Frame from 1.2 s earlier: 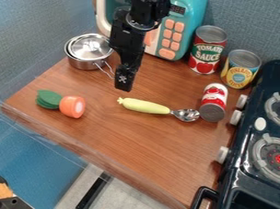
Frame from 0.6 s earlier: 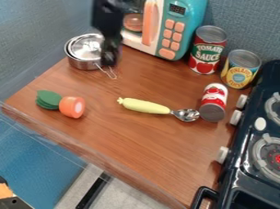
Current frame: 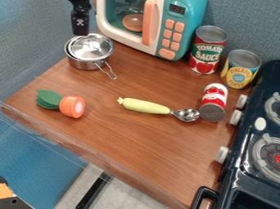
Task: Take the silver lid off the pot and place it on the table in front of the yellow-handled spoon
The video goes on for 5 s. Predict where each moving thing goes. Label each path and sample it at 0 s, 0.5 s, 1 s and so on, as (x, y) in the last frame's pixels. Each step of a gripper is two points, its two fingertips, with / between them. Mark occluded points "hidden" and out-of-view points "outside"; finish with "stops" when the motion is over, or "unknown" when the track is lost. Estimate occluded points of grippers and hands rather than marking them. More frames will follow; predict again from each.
silver pot lid: (91, 47) (91, 47) (91, 47) (91, 47) (91, 48) (90, 44) (101, 54) (129, 89) (158, 123) (168, 148) (166, 155)
black robot gripper: (80, 35)/(85, 29) (72, 40)/(77, 33) (72, 45)/(78, 38) (81, 48)/(89, 41) (87, 48)/(94, 43) (87, 42)/(93, 39) (98, 52)/(103, 49) (125, 87)/(132, 84) (152, 122)/(160, 119) (161, 147)/(170, 143) (159, 155)/(171, 151)

